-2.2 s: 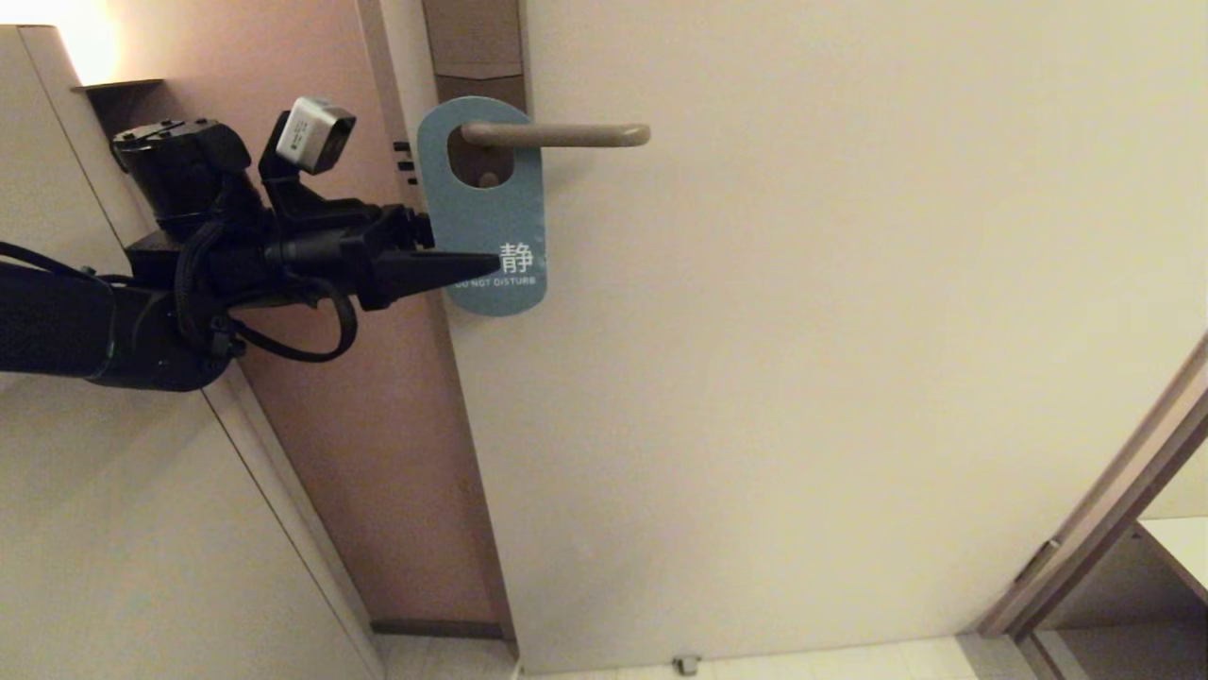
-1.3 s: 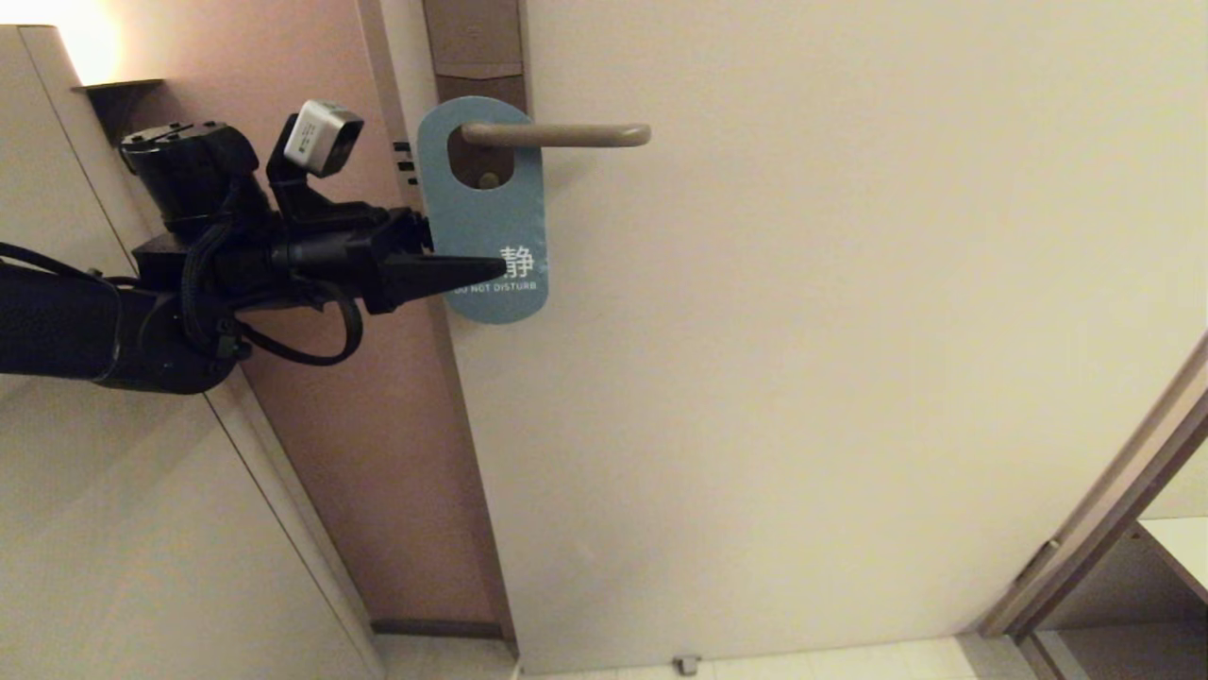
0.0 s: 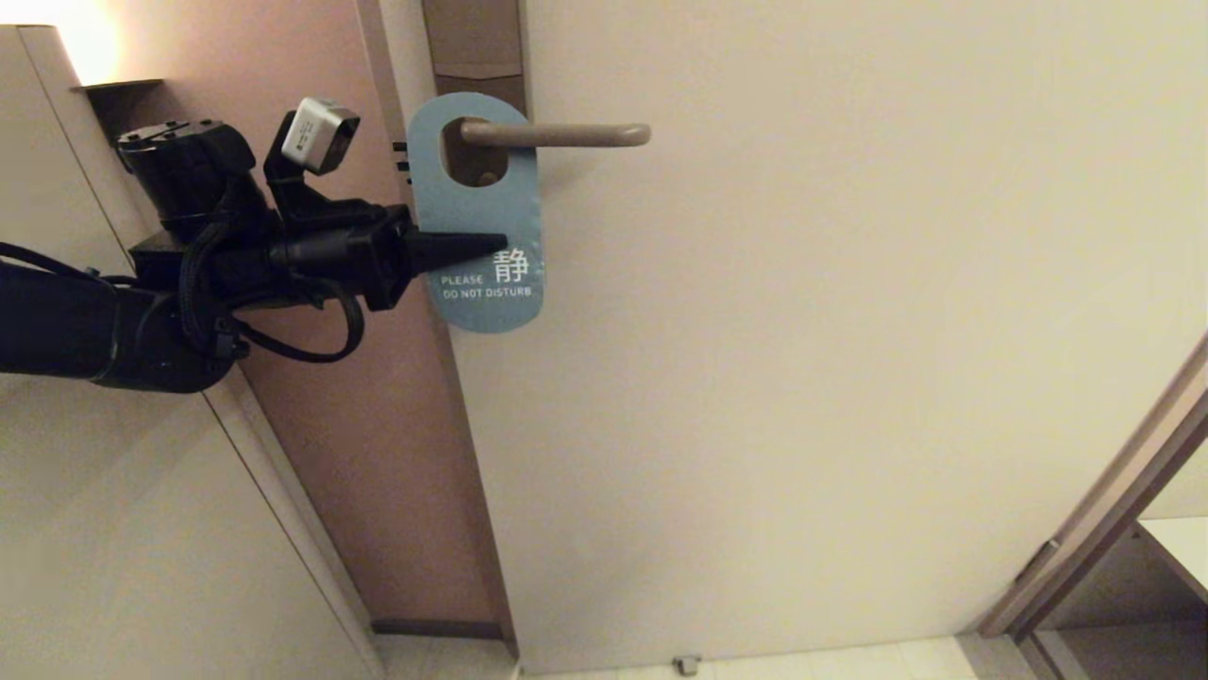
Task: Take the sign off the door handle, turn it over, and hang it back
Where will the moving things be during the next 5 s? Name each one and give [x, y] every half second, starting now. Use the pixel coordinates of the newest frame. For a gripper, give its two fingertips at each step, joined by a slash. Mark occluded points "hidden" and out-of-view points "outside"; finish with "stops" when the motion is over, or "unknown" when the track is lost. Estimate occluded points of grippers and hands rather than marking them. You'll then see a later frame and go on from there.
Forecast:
blue do-not-disturb sign: [476, 212] [472, 194] [464, 199] [469, 200] [478, 200] [485, 200] [479, 191] [490, 183] [516, 193] [540, 203] [562, 217]
robot's left gripper: [501, 243]/[501, 244] [498, 225]/[498, 227] [488, 222]/[488, 223] [483, 217]/[483, 218] [492, 219]/[493, 220] [504, 228]/[505, 229] [496, 216]/[498, 216] [500, 205]/[503, 205] [533, 223]/[536, 223] [553, 233]/[556, 233] [573, 245]/[576, 246]

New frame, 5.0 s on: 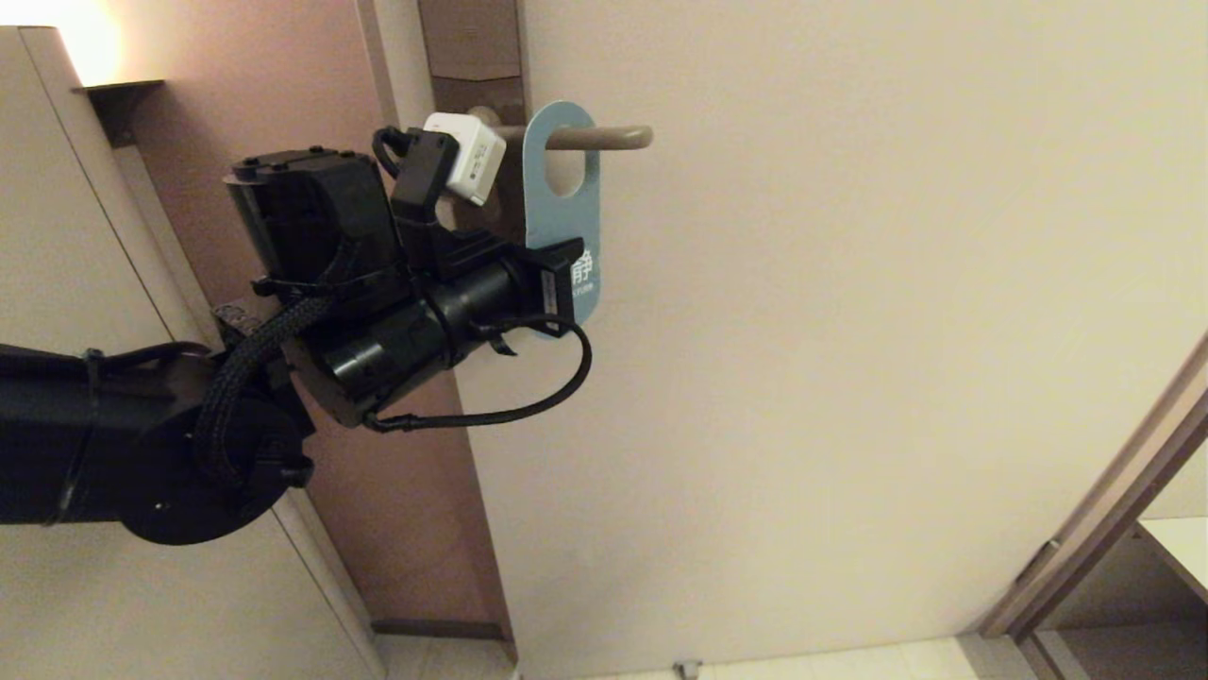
blue do-not-disturb sign: [562, 217] [589, 208] [616, 200] [637, 200] [675, 205] [720, 220] [753, 263] [786, 305] [799, 339] [797, 343] [799, 330]
robot's left gripper: [573, 245]/[576, 246] [593, 223]/[596, 224] [617, 221]/[620, 221] [641, 222]/[644, 222] [668, 231]/[671, 232] [725, 243]/[729, 244] [778, 260]/[781, 262] [786, 327]/[789, 329] [802, 389]/[805, 391] stops

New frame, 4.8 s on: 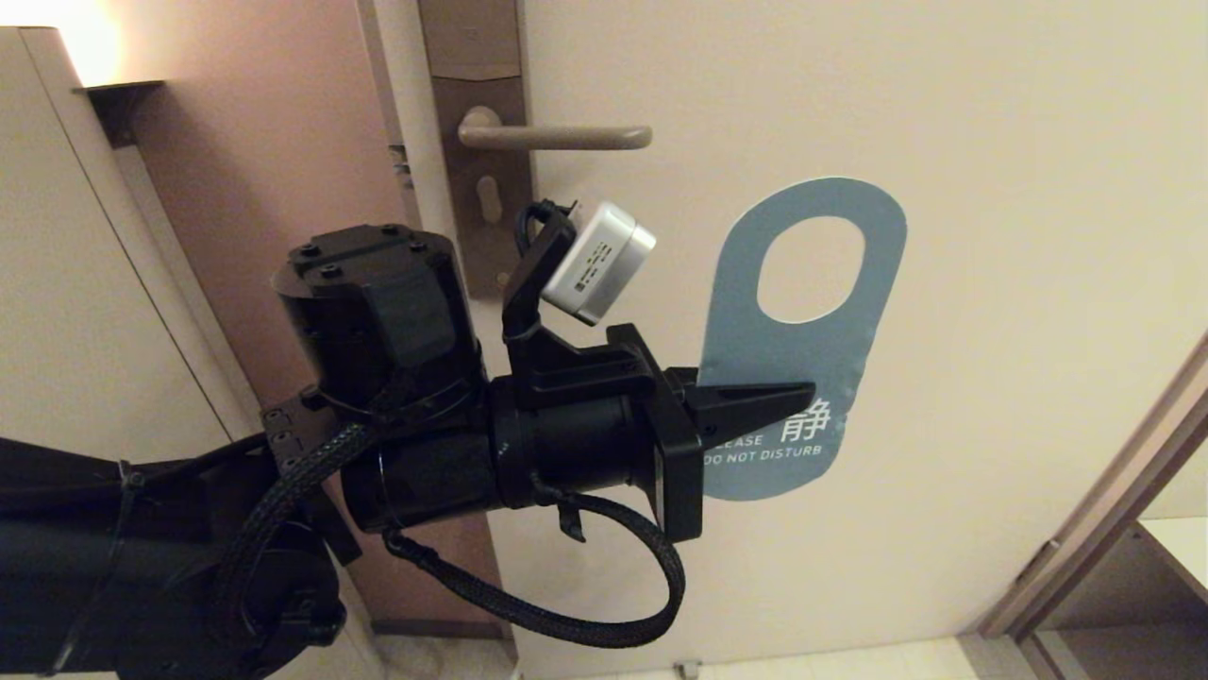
blue do-not-disturb sign: [797, 338] [802, 319] [813, 298] [882, 297] [994, 314] [1021, 291] [1047, 267] [1059, 256] [1066, 253] [1106, 250] [1159, 276]
robot's left gripper: [800, 390]/[803, 393] [806, 376]/[809, 380] [816, 359]/[819, 363] [878, 367]/[883, 370] [982, 405]/[988, 409] [1021, 385]/[1027, 390] [1045, 363]/[1052, 368] [1040, 362]/[1047, 366] [1045, 348]/[1052, 352] [1103, 356]/[1111, 360] [1132, 386]/[1141, 391]
robot's right gripper: outside outside outside outside/[1188, 482] outside/[1108, 501] outside/[1030, 483] outside/[955, 443] outside/[947, 499] outside/[943, 554] outside/[924, 536] outside/[911, 463]

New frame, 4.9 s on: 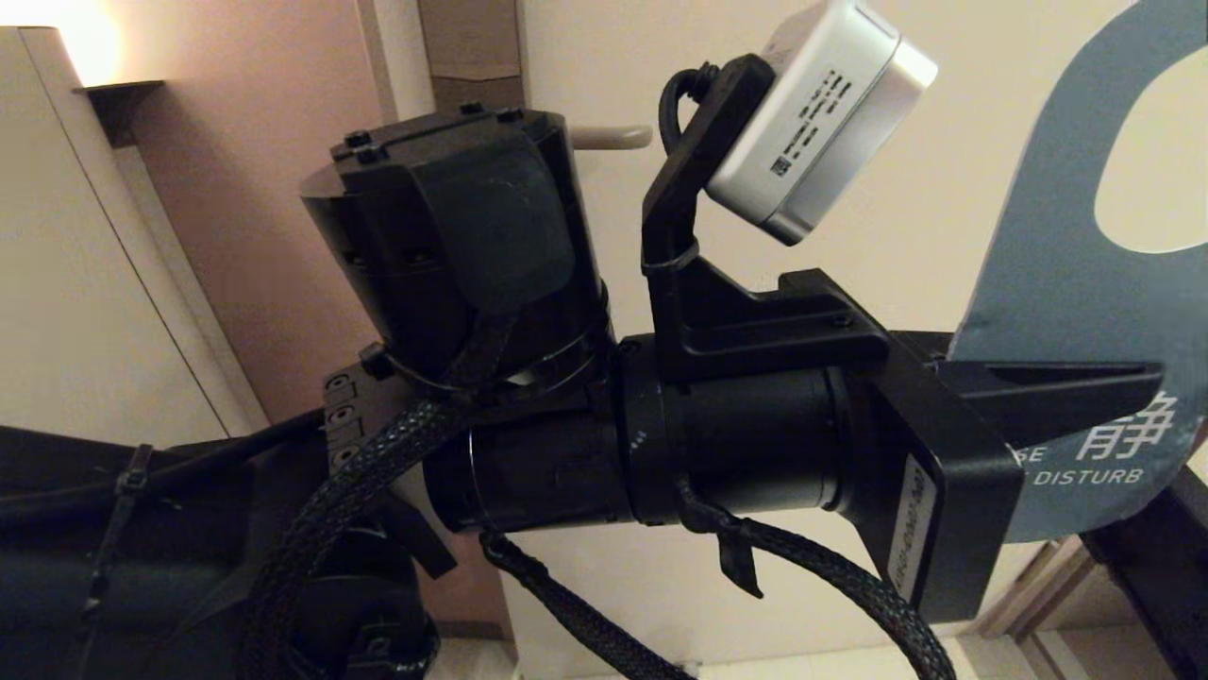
blue do-not-disturb sign: [1144, 268] [1189, 302] [1190, 340] [1196, 343] [1179, 386] [1157, 401] [1136, 406] [1136, 404] [1130, 401] [1121, 397] [1098, 377]
robot's left gripper: [1124, 376]/[1133, 381] [1181, 422]/[1191, 428] [1165, 456]/[1174, 463] [1170, 453]/[1179, 460] [1158, 492]/[1167, 500] [1141, 506]/[1150, 514] [1117, 506]/[1125, 514] [1120, 502]/[1129, 510] [1120, 500]/[1128, 508] [1118, 507]/[1126, 515] [1081, 472]/[1169, 562]
robot's right gripper: outside/[912, 479] outside/[918, 437] outside/[924, 453] outside/[921, 471] outside/[904, 454] [960, 675]/[901, 449] [966, 678]/[904, 448] [958, 652]/[908, 466] [927, 550]/[925, 543] stops

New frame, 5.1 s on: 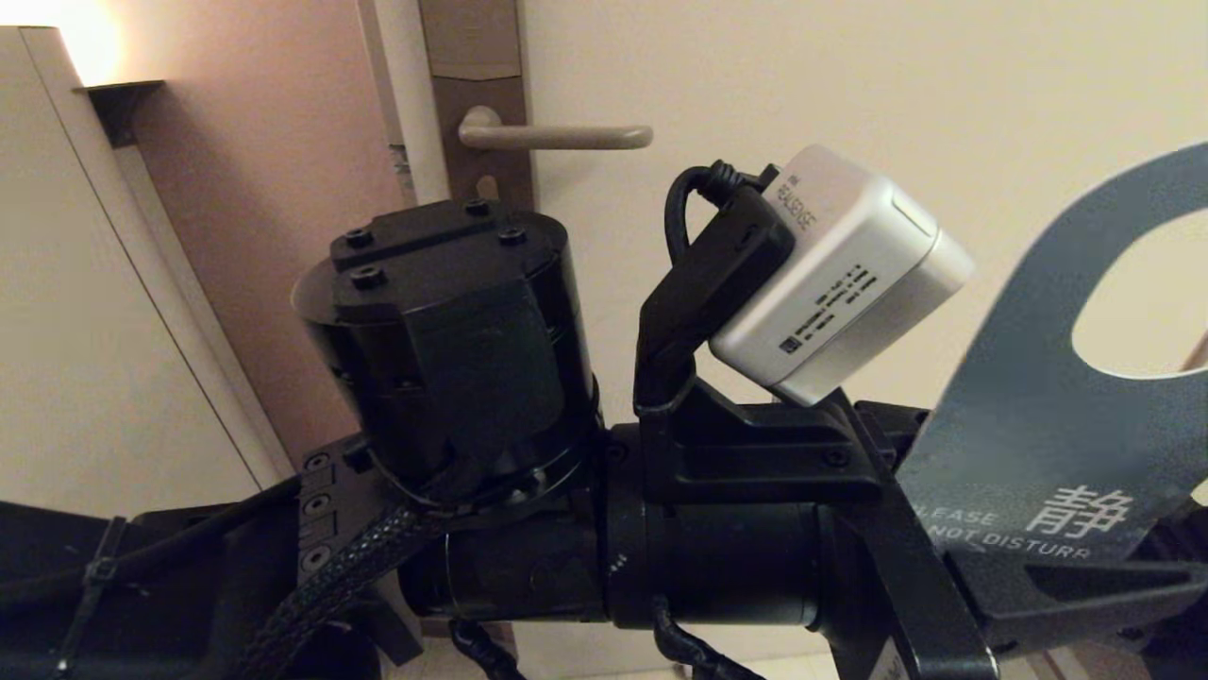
blue do-not-disturb sign: [1095, 374] [1072, 353] [1068, 351] [1068, 358] [1057, 370] [1039, 365] [1034, 365] [1034, 363] [1039, 356] [1052, 354] [1079, 346]
robot's left gripper: [1071, 462]/[1183, 576] [986, 437]/[1182, 656] [829, 390]/[985, 585] [742, 399]/[813, 505] [604, 412]/[606, 414] [418, 386]/[420, 388] [250, 482]/[252, 483] [168, 588]/[171, 589] outside outside outside
robot's right gripper: [924, 554]/[922, 549] [924, 555]/[922, 549] [923, 554]/[921, 549] [924, 559]/[923, 553] [919, 556]/[918, 551] [913, 536]/[913, 531] [911, 532]/[911, 528] [911, 528]/[911, 524] [913, 524]/[912, 520] [920, 525]/[919, 521] [934, 522]/[933, 517]

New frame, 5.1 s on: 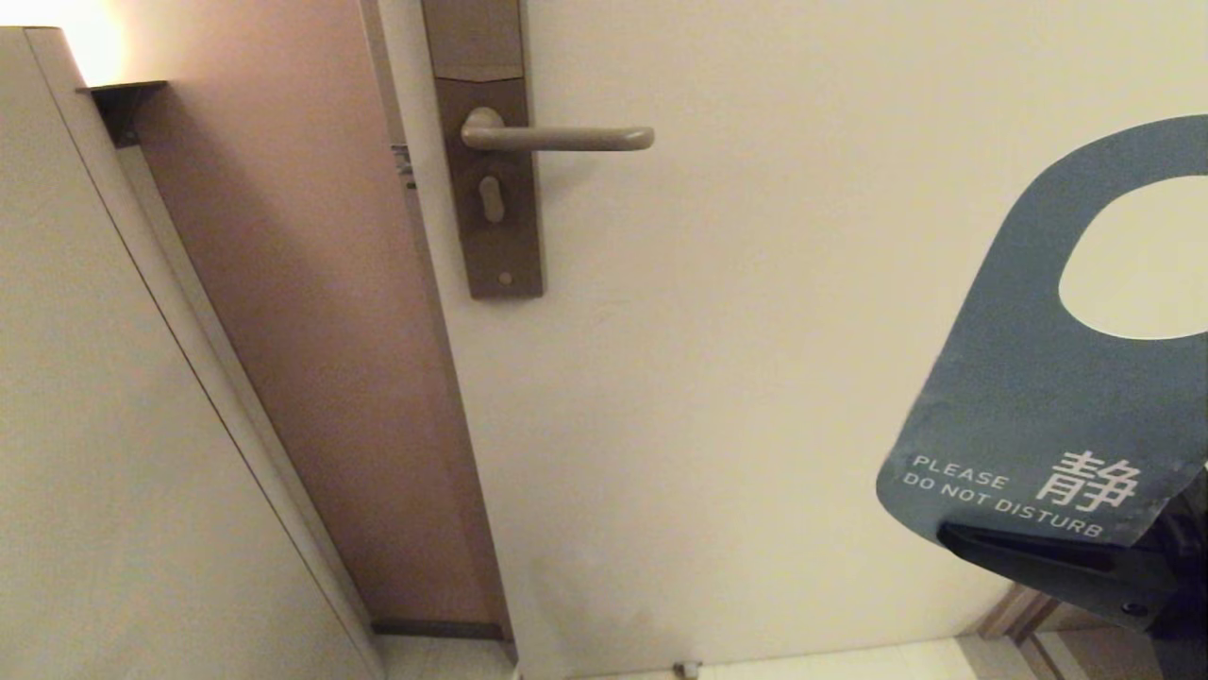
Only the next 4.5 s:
blue do-not-disturb sign: [1087, 344] [1108, 342] [1110, 329] [1071, 326] [1011, 317] [952, 296] [891, 276] [836, 249] [788, 212] [754, 203]
robot's right gripper: [940, 521]/[939, 517] [953, 523]/[952, 518] [955, 510]/[954, 506] [933, 500]/[933, 496] [888, 477]/[888, 473] [851, 448]/[852, 445] [821, 406]/[822, 404] [788, 365]/[790, 364] [752, 311]/[754, 310] [726, 294]/[729, 293]

